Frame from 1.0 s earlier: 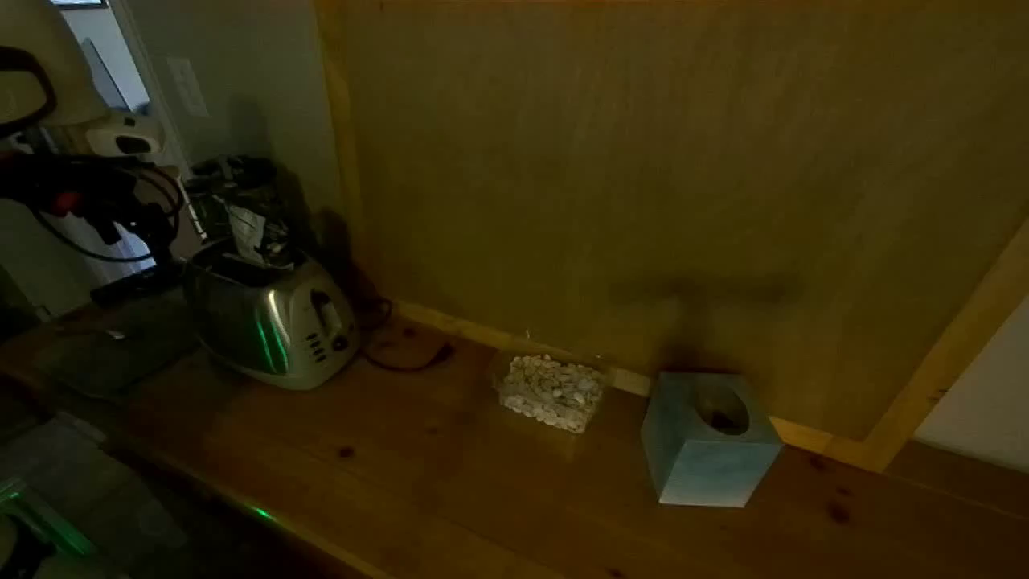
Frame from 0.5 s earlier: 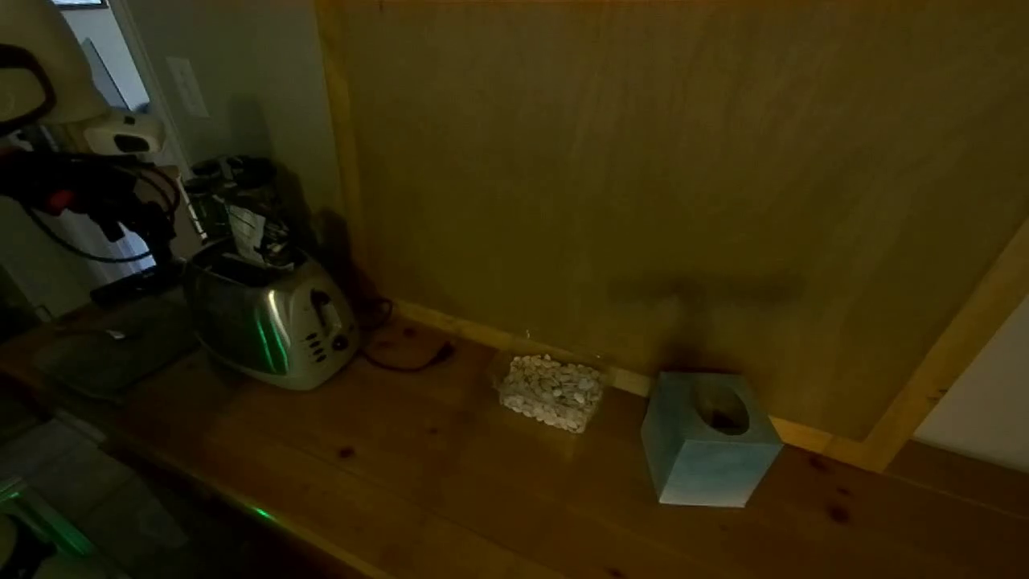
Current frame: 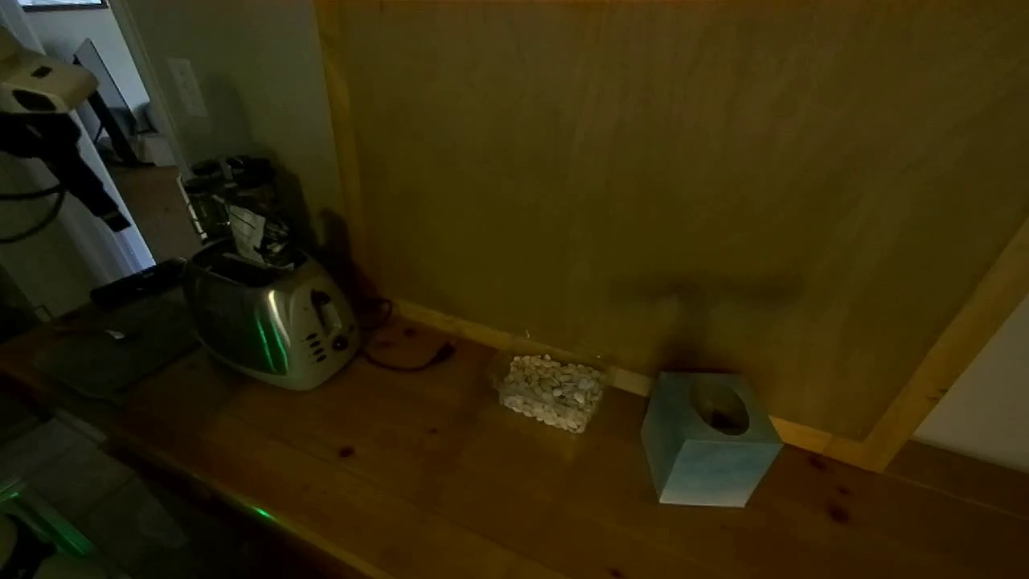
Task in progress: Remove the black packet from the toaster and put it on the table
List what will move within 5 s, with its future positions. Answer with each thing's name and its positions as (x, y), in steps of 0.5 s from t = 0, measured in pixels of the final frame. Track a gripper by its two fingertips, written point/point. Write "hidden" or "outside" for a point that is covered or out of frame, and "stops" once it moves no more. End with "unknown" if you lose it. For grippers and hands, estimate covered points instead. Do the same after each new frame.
black snack packet: (262, 241) (262, 241) (262, 241) (262, 241) (262, 241) (262, 242) (262, 243) (256, 244) (244, 231) (242, 215) (270, 209)
gripper: (123, 225)/(99, 197) (106, 214)/(106, 174) (157, 209)/(174, 164) (198, 190)/(211, 147) (237, 201)/(246, 160) (242, 211)/(245, 179) (225, 225)/(234, 197) (220, 223)/(225, 212) (209, 208)/(209, 207) (197, 192)/(197, 192) (229, 184)/(229, 184)

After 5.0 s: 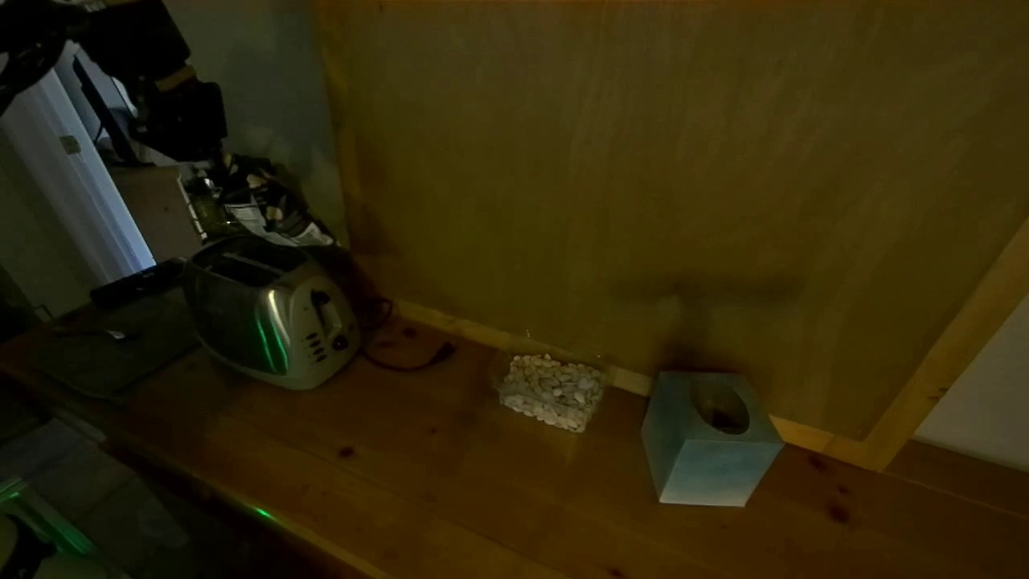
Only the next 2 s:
black snack packet: (270, 209) (294, 272) (317, 439) (318, 448) (318, 450)
gripper: (229, 184)/(229, 184) (243, 204)/(244, 204) (233, 220)/(253, 199) (189, 204)/(224, 172) (134, 180)/(150, 163)

